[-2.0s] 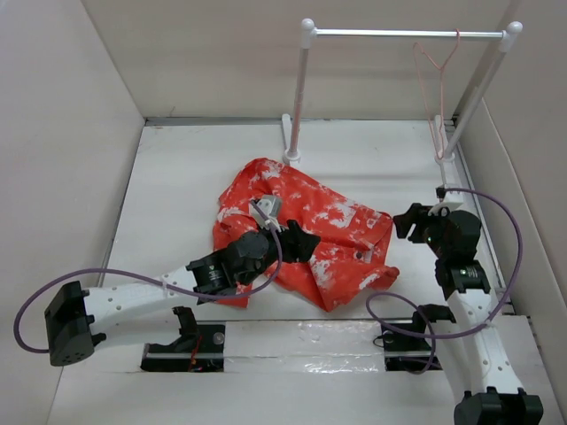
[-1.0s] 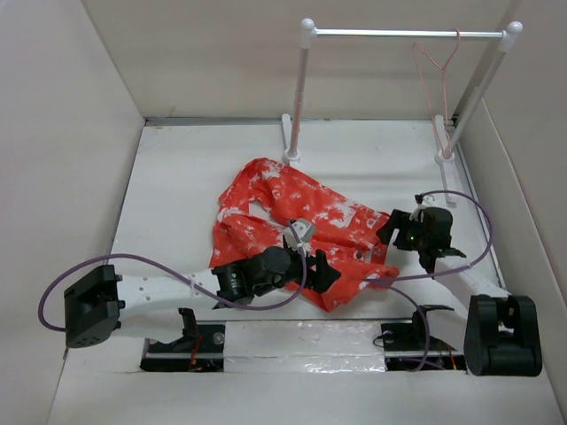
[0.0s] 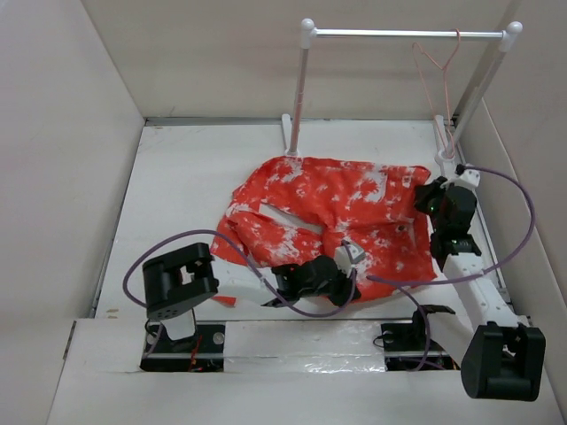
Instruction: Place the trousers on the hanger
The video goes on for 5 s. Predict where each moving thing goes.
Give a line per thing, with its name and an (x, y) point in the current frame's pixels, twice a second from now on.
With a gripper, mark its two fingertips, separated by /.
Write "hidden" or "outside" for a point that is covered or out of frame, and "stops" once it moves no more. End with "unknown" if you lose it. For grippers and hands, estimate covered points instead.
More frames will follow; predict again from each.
robot's left gripper: (360, 295)/(362, 296) (341, 269)/(355, 278) (243, 235)/(246, 234) (173, 199)/(177, 196) (163, 208)/(169, 205) (167, 207)/(173, 204) (152, 204)/(159, 199) (206, 198)/(219, 191) (157, 214)/(167, 200) (164, 213)/(171, 204) (146, 196)/(147, 194)
robot's right gripper: (419, 187)/(419, 187) (425, 176)/(444, 186) (291, 235)/(291, 235) (198, 284)/(202, 268) (205, 283)/(206, 280) (186, 205)/(186, 205) (176, 199)/(193, 188) (270, 181)/(270, 181) (347, 219)/(359, 215) (348, 231)/(360, 226) (370, 218)/(383, 216)

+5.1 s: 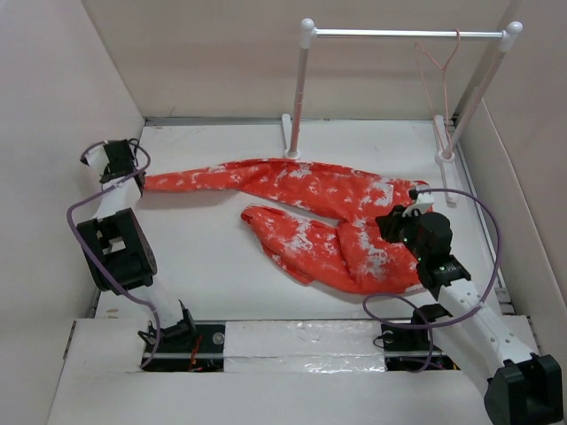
red and white trousers: (331, 218) (326, 215) (326, 215) (326, 215) (326, 215) (323, 216) (320, 217) (317, 218) stops
robot's left gripper: (133, 185)/(134, 183) (131, 190)/(139, 179) (245, 170)/(247, 169) (246, 234)/(257, 229) (251, 248)/(261, 243) (266, 242)/(268, 241) (240, 204)/(242, 203) (197, 209)/(199, 208) (180, 211)/(197, 204) (167, 258)/(178, 243) (161, 260)/(172, 246)
robot's right gripper: (376, 217)/(379, 217) (374, 215)/(394, 215) (416, 206)/(416, 206) (424, 195)/(439, 206) (420, 202)/(420, 202) (433, 177)/(441, 184) (426, 179)/(439, 190) (418, 174)/(433, 183) (357, 183)/(357, 183) (320, 206)/(329, 199) (324, 205)/(334, 198)

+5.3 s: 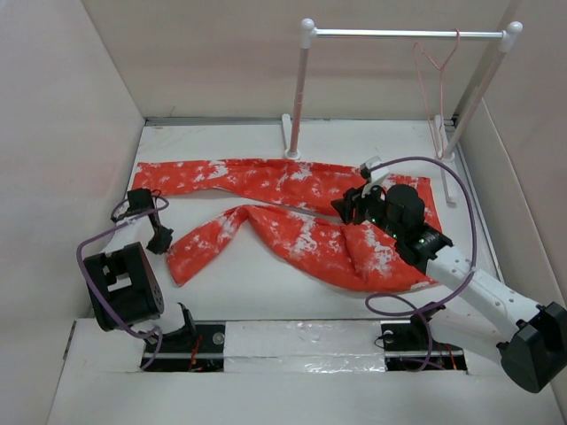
red and white trousers: (315, 218) (312, 220) (308, 222) (306, 223) (305, 223) (305, 223) (306, 223) stops
robot's left gripper: (165, 250)/(166, 248) (115, 182)/(117, 180) (106, 192)/(108, 190) (110, 212)/(127, 193) (170, 188)/(184, 173) (154, 173)/(166, 159) (153, 174)/(166, 160) (162, 163)/(165, 159) (169, 157)/(170, 156) (175, 145)/(178, 142) (170, 167)/(175, 163)
robot's right gripper: (331, 201)/(341, 195) (334, 202)/(345, 196) (343, 197)/(358, 191) (387, 193)/(387, 193) (392, 194)/(396, 194) (395, 197)/(404, 198) (408, 203)/(423, 208) (421, 206)/(433, 215) (431, 207)/(431, 207) (455, 215)/(457, 219) (412, 185)/(412, 185)

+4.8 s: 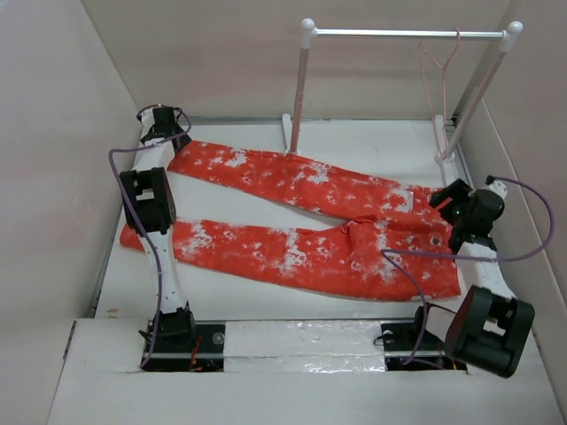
robot's left gripper: (167, 157)/(182, 144) (148, 188)/(153, 184) (141, 211)/(152, 201) (148, 208)/(150, 206) (129, 188)/(131, 186) (151, 214)/(160, 205) (150, 219)/(155, 212) (150, 208)/(151, 207) (138, 208)/(139, 206) (145, 181)/(147, 179) (145, 184)/(160, 172)
robot's right gripper: (434, 194)/(449, 206) (364, 202)/(364, 202) (341, 217)/(345, 215) (338, 219)/(341, 217) (344, 215)/(348, 213) (342, 217)/(346, 215) (341, 219)/(345, 217) (341, 219)/(345, 217) (343, 216)/(347, 214) (347, 214)/(351, 212) (346, 215)/(352, 212)

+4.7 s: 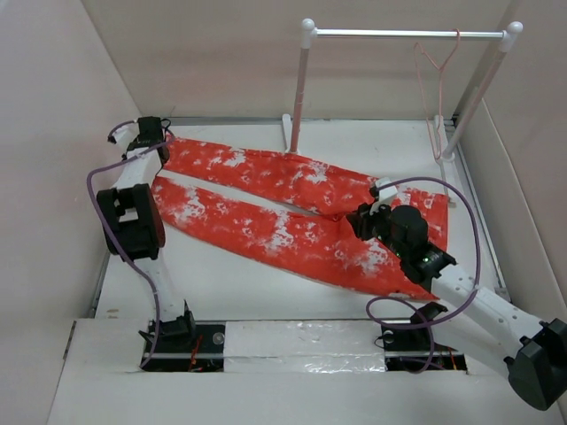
robot's left gripper: (146, 176)/(147, 174) (147, 186)/(157, 177) (132, 226)/(139, 214) (135, 214)/(143, 200) (151, 212)/(157, 199) (147, 212)/(153, 198) (152, 210)/(158, 197) (152, 220)/(158, 207) (143, 225)/(149, 213) (154, 221)/(155, 219) (160, 216)/(161, 214)
robot's right gripper: (347, 214)/(352, 212) (349, 214)/(349, 214) (361, 212)/(368, 210) (385, 231)/(401, 234) (432, 238)/(450, 253) (430, 245)/(436, 251) (443, 229)/(443, 229) (443, 201)/(458, 215) (438, 234)/(439, 235) (428, 242)/(440, 252) (434, 254)/(443, 267)

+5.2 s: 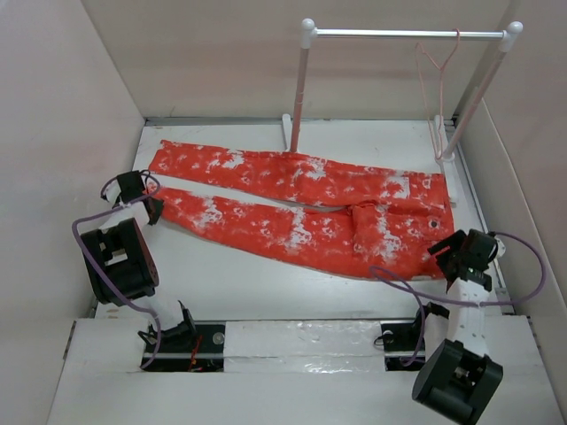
red and white trousers: (316, 208) (316, 208) (318, 207) (325, 200) (317, 196) (316, 190) (310, 185) (310, 182) stops
robot's left gripper: (159, 214)/(160, 212) (161, 211)/(162, 209) (160, 212)/(161, 210) (138, 195)/(139, 193) (136, 185)/(137, 183) (145, 154)/(147, 152) (153, 143)/(155, 141) (157, 135)/(162, 132) (142, 144)/(162, 132) (135, 185)/(149, 170) (159, 182)/(171, 164)
robot's right gripper: (435, 250)/(449, 269) (440, 252)/(455, 275) (442, 266)/(444, 269) (467, 247)/(467, 247) (460, 230)/(461, 230) (453, 200)/(453, 200) (441, 188)/(441, 188) (437, 186)/(438, 187) (438, 171)/(458, 186) (445, 185)/(445, 185) (416, 192)/(427, 199)

